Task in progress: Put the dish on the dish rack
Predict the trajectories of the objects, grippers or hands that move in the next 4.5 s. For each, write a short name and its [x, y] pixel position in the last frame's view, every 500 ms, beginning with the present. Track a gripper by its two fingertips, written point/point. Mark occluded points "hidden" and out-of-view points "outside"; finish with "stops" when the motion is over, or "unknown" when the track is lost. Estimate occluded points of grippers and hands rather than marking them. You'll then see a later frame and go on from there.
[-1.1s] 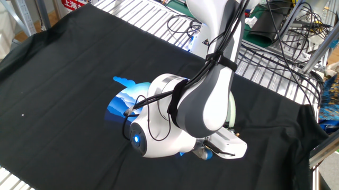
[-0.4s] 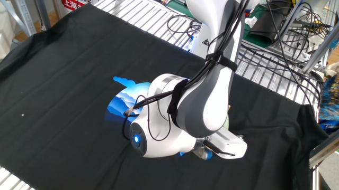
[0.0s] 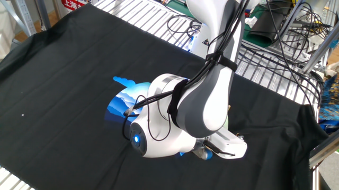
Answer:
gripper: [236, 127]/[236, 127] [225, 119]/[248, 133] [223, 117]/[248, 130] [221, 116]/[247, 129] [218, 115]/[245, 129] [218, 115]/[245, 129] [218, 115]/[245, 129] [213, 117]/[213, 117] [194, 112]/[194, 112] [173, 107]/[173, 107]

